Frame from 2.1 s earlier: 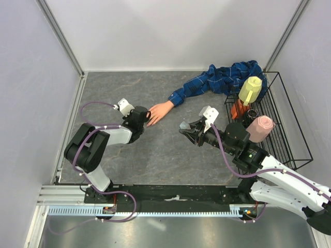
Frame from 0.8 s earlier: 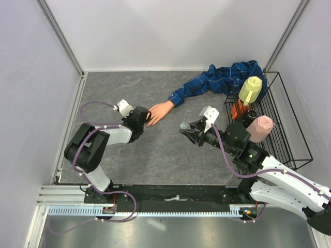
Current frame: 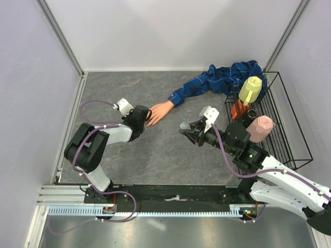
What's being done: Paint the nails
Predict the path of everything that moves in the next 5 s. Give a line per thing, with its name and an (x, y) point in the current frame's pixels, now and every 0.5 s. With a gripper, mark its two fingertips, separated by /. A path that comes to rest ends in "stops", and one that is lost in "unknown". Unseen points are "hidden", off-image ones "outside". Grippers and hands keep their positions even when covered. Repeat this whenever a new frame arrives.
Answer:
nail polish bottle: (185, 126) (185, 126) (185, 126) (175, 127) (166, 127) (163, 129) stops
white brush cap: hidden hidden (132, 101) (139, 113) (151, 120) (152, 116) (153, 115) stops
robot's left gripper: (136, 116)/(136, 116) (136, 116)/(136, 116) (128, 97)/(128, 97) (144, 108)/(144, 108) (156, 119)/(156, 119) (155, 114)/(155, 114) (156, 112)/(156, 112) (157, 112)/(157, 112) stops
robot's right gripper: (180, 129)/(183, 126) (180, 130)/(183, 126) (180, 130)/(183, 127) (171, 130)/(173, 126) (161, 132)/(162, 128) (160, 135)/(160, 131) stops

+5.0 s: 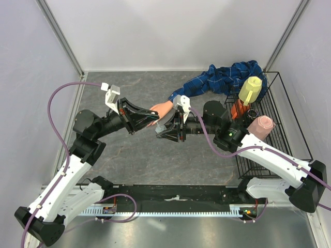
nail polish bottle: (161, 129) (161, 129) (161, 129) (160, 128) (159, 128) (158, 125) (159, 140) (162, 143) (165, 129) (169, 115) (170, 109)
white brush cap: (155, 117) (155, 118) (155, 119) (156, 120) (156, 120) (155, 118) (156, 133) (158, 137) (162, 124) (165, 109) (167, 102)
robot's left gripper: (158, 115)/(158, 115) (158, 116)/(158, 116) (158, 117)/(158, 117) (159, 118)/(159, 118) (159, 119)/(159, 119) (159, 117)/(159, 118) (161, 134)/(161, 134) (166, 135)/(163, 143) (164, 118)/(166, 136) (157, 104)/(162, 111) (162, 98)/(168, 103)
robot's right gripper: (157, 135)/(158, 130) (157, 135)/(158, 130) (157, 135)/(158, 130) (156, 134)/(157, 130) (156, 133)/(157, 129) (154, 131)/(155, 126) (155, 145)/(154, 141) (159, 149)/(156, 144) (161, 133)/(160, 128) (166, 113)/(168, 109) (165, 112)/(168, 108)

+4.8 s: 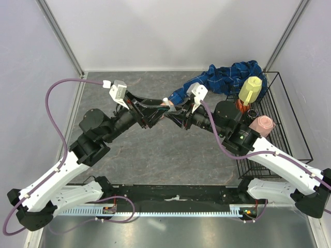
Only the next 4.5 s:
nail polish bottle: (171, 109) (170, 109) (170, 114) (171, 133) (170, 137) (168, 117) (169, 108) (170, 108) (170, 128) (167, 137)
white brush cap: (167, 102) (166, 101) (167, 106) (169, 125) (168, 130) (166, 110) (165, 101) (167, 100) (167, 120) (165, 130)
robot's left gripper: (162, 101)/(168, 106) (165, 99)/(170, 102) (169, 102)/(170, 103) (174, 132)/(173, 134) (174, 135)/(171, 146) (159, 106)/(167, 119) (169, 98)/(175, 103) (171, 99)/(172, 100) (179, 128)/(178, 130) (177, 125)/(173, 141)
robot's right gripper: (165, 112)/(168, 109) (165, 112)/(168, 108) (165, 113)/(168, 109) (165, 143)/(163, 137) (165, 148)/(163, 142) (164, 116)/(166, 111) (165, 112)/(168, 108) (166, 112)/(168, 108) (164, 140)/(163, 134) (161, 142)/(159, 136)

